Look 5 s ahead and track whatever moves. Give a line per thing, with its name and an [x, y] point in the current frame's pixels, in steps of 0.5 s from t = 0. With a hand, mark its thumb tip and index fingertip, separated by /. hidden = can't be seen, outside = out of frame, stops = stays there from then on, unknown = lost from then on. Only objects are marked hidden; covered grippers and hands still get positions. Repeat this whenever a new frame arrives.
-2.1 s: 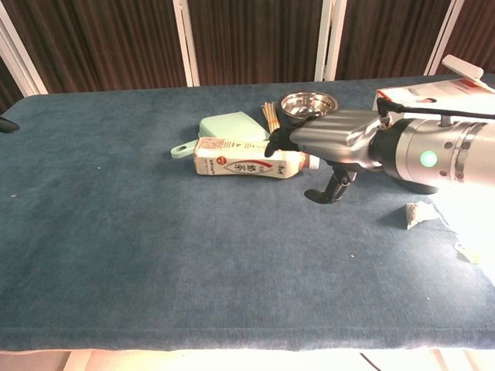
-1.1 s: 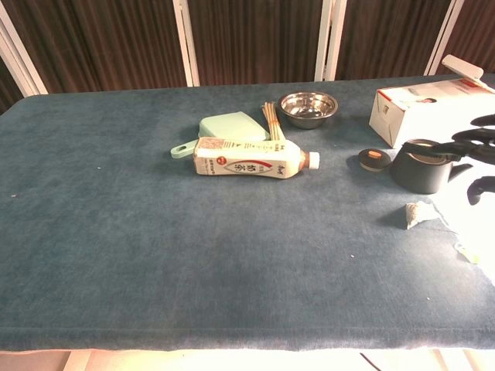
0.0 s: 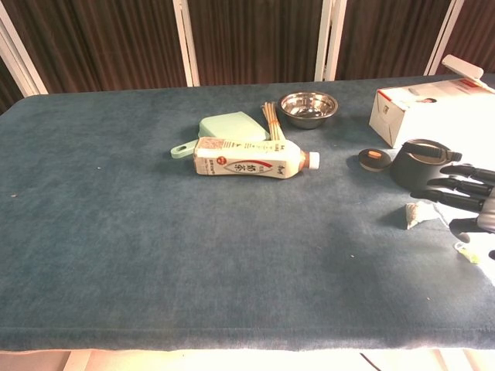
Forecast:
white tea bag with string and tag: [420, 214] [420, 214] [420, 214] [420, 214] [420, 214] [412, 215] [388, 197] [414, 103] [420, 98] [416, 117] [412, 112]
right robot hand: [490, 254]/[466, 240] [482, 263]/[462, 250] [480, 262]/[463, 254] [474, 263]/[468, 258] [465, 254]/[461, 249] [444, 193]/[440, 187] [436, 86]/[433, 80] [453, 3]/[451, 0] [469, 1]/[467, 0] [473, 0]/[472, 0] [469, 14]/[469, 6]

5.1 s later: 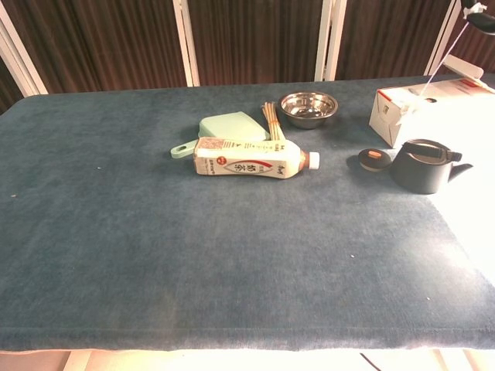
white tea bag with string and tag: [411, 111] [428, 131] [430, 147] [427, 155] [427, 156] [427, 156] [427, 156] [427, 156] [427, 157] stops
right robot hand: [469, 17]/[468, 7] [467, 44]/[468, 34] [473, 68]/[472, 59] [484, 110]/[482, 102] [492, 143]/[490, 135] [493, 161]/[493, 152] [491, 165]/[487, 158] [474, 152]/[454, 150] [465, 155]/[442, 152] [463, 164]/[434, 152] [466, 151]/[425, 125]

